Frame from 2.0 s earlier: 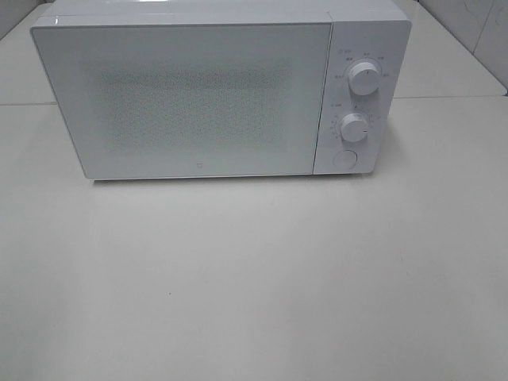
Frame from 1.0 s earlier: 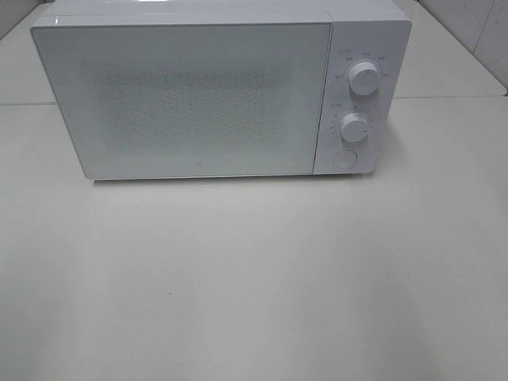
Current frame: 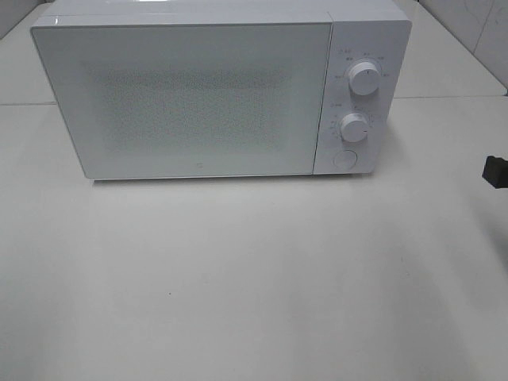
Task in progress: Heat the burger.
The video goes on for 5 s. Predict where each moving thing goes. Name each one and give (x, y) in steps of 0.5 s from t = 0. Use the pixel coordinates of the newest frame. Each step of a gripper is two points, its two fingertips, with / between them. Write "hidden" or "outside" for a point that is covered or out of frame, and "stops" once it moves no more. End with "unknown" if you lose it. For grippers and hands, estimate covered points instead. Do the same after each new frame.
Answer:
white microwave door: (190, 101) (190, 101) (190, 101) (190, 101) (190, 101) (190, 101) (190, 101) (190, 101) (190, 101) (189, 106) (180, 131)
black robot gripper: (484, 173)/(488, 159) (446, 178)/(452, 163) (402, 173)/(410, 161) (374, 165)/(378, 157) (359, 166)/(359, 159) (347, 170)/(347, 164) (338, 165)/(339, 159) (336, 162)/(337, 156) stops

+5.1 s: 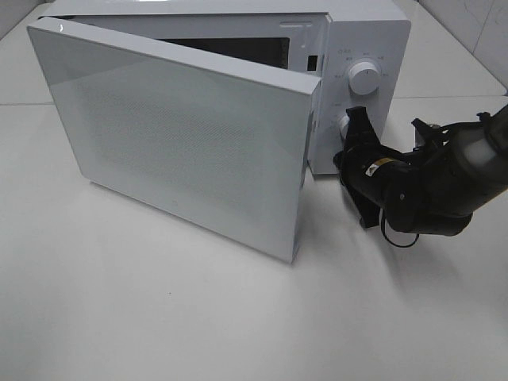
white microwave door: (179, 137) (137, 167) (125, 175) (121, 176) stops
black robot gripper: (335, 162)/(336, 156) (335, 162)/(336, 156) (336, 163)/(337, 156) (336, 166)/(336, 159) (342, 170)/(343, 163) (346, 172)/(351, 161) (337, 237)/(338, 210) (333, 278)/(350, 262) (316, 244)/(354, 237) (291, 196)/(336, 187) (263, 188)/(301, 175)

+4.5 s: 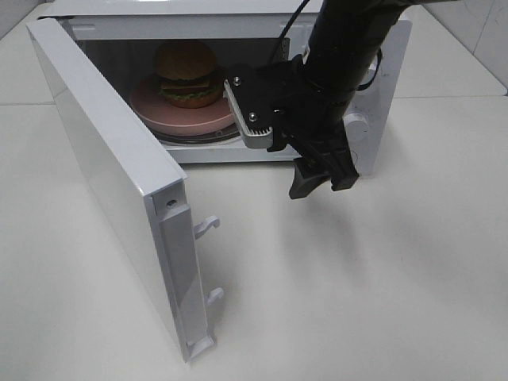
black robot gripper: (291, 196)/(336, 187) (263, 188)/(301, 175) (235, 179)/(267, 163) (224, 174)/(255, 159) (216, 168)/(245, 156) (213, 161)/(242, 153) (215, 158)/(243, 153) (211, 156)/(238, 152) (209, 157)/(231, 151) (207, 156)/(226, 150) (208, 152)/(224, 144)

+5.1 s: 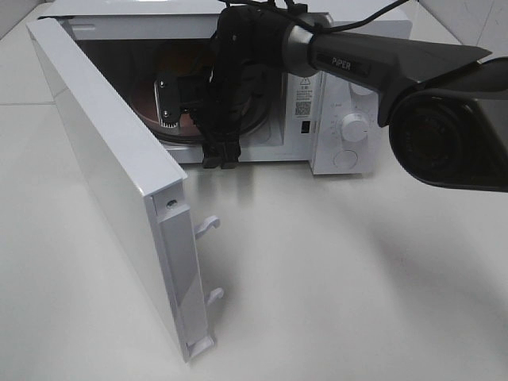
pink plate: (191, 101) (193, 102) (194, 104) (199, 108) (206, 113) (213, 119) (216, 124) (216, 126) (216, 127) (225, 129) (247, 131)
burger: (187, 74) (188, 75) (189, 75) (194, 79) (200, 83) (206, 88) (208, 93) (207, 93) (207, 91) (216, 90) (239, 88)
black robot gripper: (208, 151)/(224, 143) (208, 145)/(219, 137) (208, 139)/(214, 131) (211, 142)/(216, 133) (216, 149)/(222, 138) (227, 155)/(232, 144) (237, 160)/(241, 148) (244, 162)/(248, 150) (250, 163)/(254, 149) (267, 162)/(271, 148) (298, 160)/(302, 145)

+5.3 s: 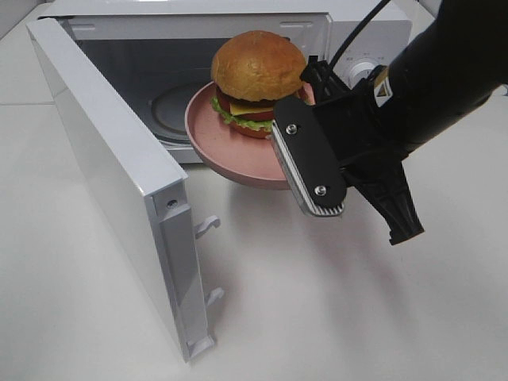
pink plate: (268, 132) (320, 148) (389, 150) (464, 149) (506, 148) hidden hidden hidden hidden hidden hidden
burger: (260, 85) (312, 97) (384, 100) (462, 101) (506, 102) hidden hidden hidden hidden hidden hidden
black robot gripper: (325, 157)/(329, 142) (391, 167)/(393, 150) outside outside outside outside outside outside (479, 281)/(504, 274) (467, 280)/(496, 271) (471, 252)/(456, 230)

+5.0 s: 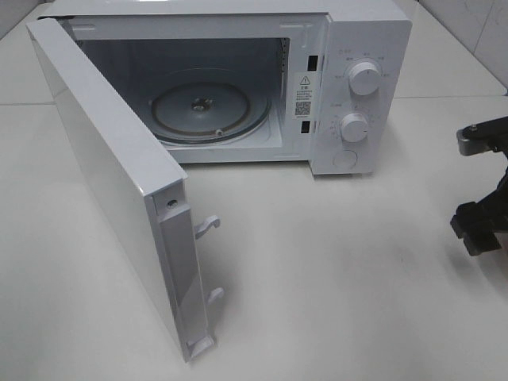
black robot gripper: (471, 252)/(456, 230) (462, 210)/(459, 194) outside outside outside outside outside outside outside outside outside

